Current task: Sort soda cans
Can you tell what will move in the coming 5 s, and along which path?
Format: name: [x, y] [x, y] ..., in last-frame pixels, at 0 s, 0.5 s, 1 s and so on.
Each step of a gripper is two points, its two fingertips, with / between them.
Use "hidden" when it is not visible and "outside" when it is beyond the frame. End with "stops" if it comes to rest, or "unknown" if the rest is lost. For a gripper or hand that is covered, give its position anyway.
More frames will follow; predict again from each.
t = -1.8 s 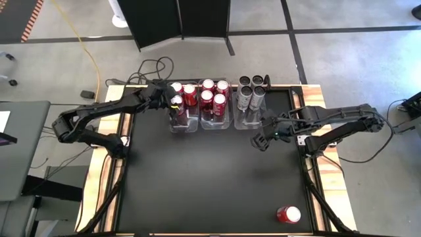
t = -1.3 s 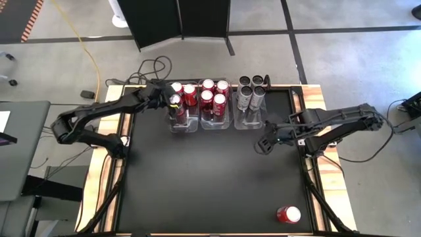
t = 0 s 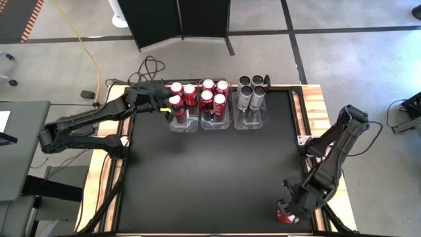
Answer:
red soda can: [288, 215] hidden hidden hidden [221, 118] [211, 113] [202, 108] [197, 108] [191, 107] [187, 114] [184, 123]
robot's left gripper: [178, 94]/[185, 105] [178, 92]/[185, 103] [175, 90]/[184, 100] [171, 83]/[179, 94] [166, 87]/[175, 97] [163, 96]/[172, 105] [165, 99]/[174, 108] [165, 100]/[174, 109] [165, 99]/[174, 108] [166, 102]/[175, 110] [166, 111]/[174, 120]
robot's right gripper: [287, 215]/[304, 208] [283, 221]/[300, 214] [285, 216]/[297, 211] [272, 187]/[282, 178] [236, 138]/[243, 128] [217, 114]/[224, 106] [200, 110]/[206, 101] [196, 113]/[201, 103] [194, 110]/[199, 100] [189, 107]/[197, 95] [198, 110]/[206, 98]

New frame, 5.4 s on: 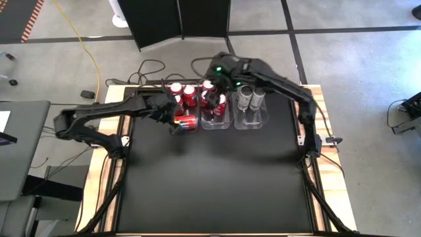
robot's left gripper: [175, 116]/[182, 125] [186, 116]/[189, 126] [187, 119]/[188, 128] [186, 117]/[188, 130] [184, 115]/[186, 128] [187, 119]/[187, 131] [188, 118]/[188, 128] [188, 114]/[189, 123] [191, 102]/[193, 111] [186, 111]/[188, 120] [185, 114]/[187, 126]
robot's right gripper: [205, 96]/[212, 84] [218, 96]/[226, 84] [219, 97]/[227, 84] stops

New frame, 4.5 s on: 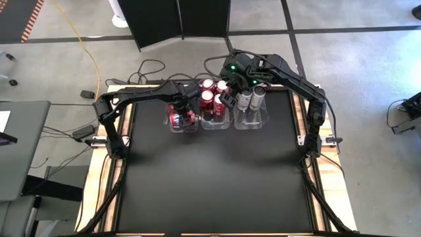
red soda can: [182, 119] [182, 119] [181, 120] [184, 115] [187, 109] [187, 109] [187, 109] [188, 107] [188, 98] [188, 88] [186, 77]
robot's left gripper: [186, 111]/[188, 120] [185, 114]/[187, 126] [186, 114]/[188, 123] [185, 102]/[187, 111] [186, 94]/[187, 99] [183, 97]/[188, 110] [183, 99]/[190, 111] [185, 100]/[190, 110] [186, 93]/[190, 103] [185, 80]/[191, 91] [175, 70]/[181, 80]
robot's right gripper: [220, 99]/[227, 86] [220, 99]/[227, 87] [220, 99]/[227, 87] [220, 99]/[227, 86] [220, 99]/[227, 86] [220, 99]/[228, 86] [220, 99]/[228, 86] [220, 99]/[228, 86] [220, 99]/[228, 87] [221, 95]/[229, 83] [210, 89]/[216, 77]

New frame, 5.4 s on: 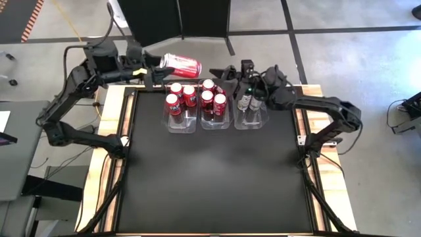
red soda can: [181, 66] [193, 72] [198, 77] [197, 78] [196, 82] [192, 96] [189, 104] stops
robot's left gripper: [169, 59]/[174, 68] [182, 65]/[186, 74] [187, 67]/[190, 76] [176, 73]/[183, 84] [158, 79]/[170, 91] [153, 96]/[164, 108] [175, 107]/[183, 119] [186, 108]/[192, 120] [186, 109]/[191, 122] [188, 112]/[193, 125] [188, 113]/[194, 126]
robot's right gripper: [214, 78]/[211, 69] [212, 81]/[206, 72] [209, 84]/[204, 77] [203, 87]/[201, 81] [200, 82]/[206, 74] [189, 103]/[195, 95] [191, 108]/[197, 99] [192, 107]/[198, 99] [195, 112]/[200, 102] [192, 111]/[196, 99] [189, 110]/[193, 98]

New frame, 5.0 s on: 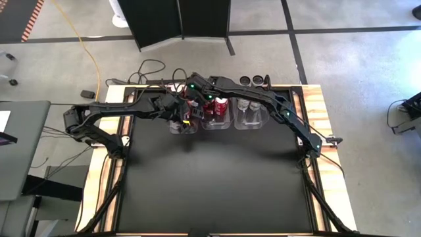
robot's left gripper: [188, 113]/[194, 126] [189, 114]/[194, 126] [187, 114]/[193, 126] [182, 96]/[189, 109] [178, 98]/[180, 103] [169, 98]/[169, 98] [170, 101]/[170, 101] [175, 110]/[175, 110] [177, 119]/[177, 119] [172, 132]/[172, 132] [170, 135]/[170, 135]
robot's right gripper: [189, 110]/[193, 98] [188, 112]/[192, 98] [196, 112]/[199, 98] [202, 89]/[206, 78] [222, 73]/[222, 73] [249, 72]/[249, 72] [265, 81]/[265, 81] [265, 107]/[265, 107] [264, 118]/[264, 118] [268, 120]/[268, 120] [261, 126]/[261, 126]

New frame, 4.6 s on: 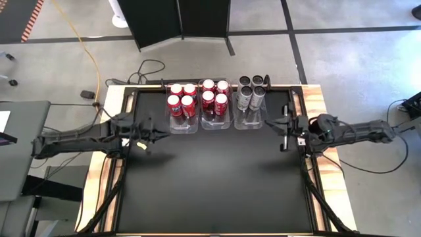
robot's left gripper: [172, 134]/[172, 134] [170, 135]/[170, 135] [164, 136]/[164, 136] [158, 132]/[158, 132] [158, 132]/[158, 132] [165, 134]/[165, 134] [165, 136]/[165, 136] [166, 138]/[166, 138] stops
robot's right gripper: [266, 121]/[266, 121] [261, 126]/[261, 126] [267, 123]/[267, 123] [268, 124]/[268, 124] [273, 123]/[273, 123] [271, 123]/[271, 123] [266, 128]/[266, 128] [267, 129]/[267, 128] [265, 134]/[265, 134] stops

